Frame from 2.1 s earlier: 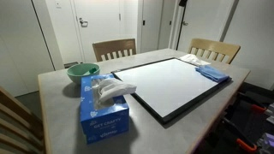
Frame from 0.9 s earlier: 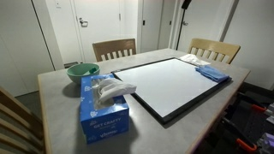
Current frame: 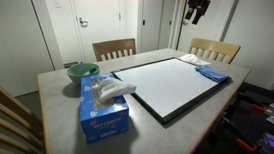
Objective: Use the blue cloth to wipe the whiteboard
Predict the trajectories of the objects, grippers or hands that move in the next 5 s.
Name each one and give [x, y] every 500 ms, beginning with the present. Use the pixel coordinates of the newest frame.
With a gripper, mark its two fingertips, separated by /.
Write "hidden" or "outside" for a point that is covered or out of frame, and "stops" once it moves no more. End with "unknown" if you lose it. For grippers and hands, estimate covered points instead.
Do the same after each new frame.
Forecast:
gripper: [194, 24]/[188, 20] [193, 28]/[187, 26] [196, 32]/[189, 30] [205, 37]/[197, 37] [211, 42]/[203, 44] [217, 49]/[209, 50] [221, 51]/[211, 52] [218, 53]/[211, 55] [220, 60]/[216, 63] [221, 66]/[216, 68] [219, 66]/[213, 68]

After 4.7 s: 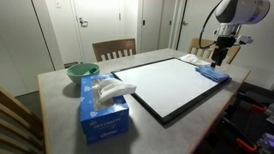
blue cloth: [212, 73] [212, 73] [212, 73] [212, 72] [211, 72] [210, 71] [208, 70] [205, 70] [202, 69] [198, 67] [194, 66]
gripper: [218, 65]/[214, 67] [219, 66]/[213, 68] [218, 71]/[212, 72] [217, 74]/[212, 75] [216, 74]/[213, 74] [214, 74]/[213, 74] [211, 72]/[210, 73] [208, 71]/[207, 71] [206, 71]/[205, 71] [201, 69]/[201, 69] [197, 67]/[196, 67]

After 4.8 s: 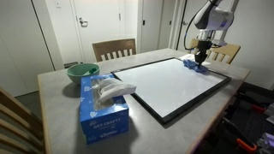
blue cloth: [195, 66] [191, 65] [187, 63] [183, 62] [179, 61] [175, 61] [174, 61] [172, 61] [174, 62] [178, 64] [182, 64]
gripper: [199, 68]/[198, 68] [195, 66]/[194, 66] [191, 64]/[190, 65] [187, 63]/[186, 63] [182, 62]/[181, 62] [178, 63]/[178, 63] [175, 63]/[174, 63] [175, 63]/[174, 63] [177, 64]/[176, 64] [181, 65]/[180, 65] [185, 67]/[184, 67]

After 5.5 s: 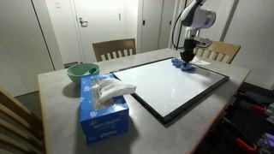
blue cloth: [183, 65] [184, 65] [187, 67] [191, 69] [197, 71] [203, 73] [209, 76] [211, 78] [208, 79] [204, 80] [199, 79]
gripper: [186, 67]/[185, 67] [186, 68]/[185, 68] [190, 69]/[189, 69] [195, 71]/[194, 71] [199, 73]/[198, 72] [206, 75]/[205, 75] [213, 78]/[212, 78] [214, 80]/[213, 80] [211, 81]/[210, 81] [206, 82]/[205, 82] [204, 81]/[203, 82]

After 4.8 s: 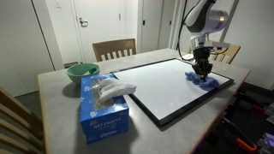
blue cloth: [202, 80] [196, 77] [190, 74] [183, 71] [176, 67] [170, 64] [167, 63] [165, 63] [161, 64] stops
gripper: [205, 82]/[204, 82] [201, 79]/[199, 79] [193, 75]/[192, 76] [186, 72]/[185, 72] [179, 68]/[177, 68] [173, 66]/[172, 66] [170, 65]/[169, 65] [168, 65]/[167, 65] [164, 66]/[163, 66] stops

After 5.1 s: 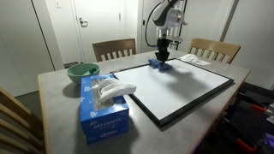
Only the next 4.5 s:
blue cloth: [160, 65] [163, 68] [167, 71] [171, 73] [173, 75] [175, 77] [182, 81] [194, 87] [198, 89] [196, 93]
gripper: [163, 67]/[162, 67] [166, 70]/[165, 70] [170, 73]/[169, 73] [175, 75]/[174, 75] [176, 75]/[175, 76] [177, 77]/[176, 77] [185, 82]/[184, 83] [198, 88]/[197, 89] [201, 90]/[200, 91] [198, 94]/[198, 95]

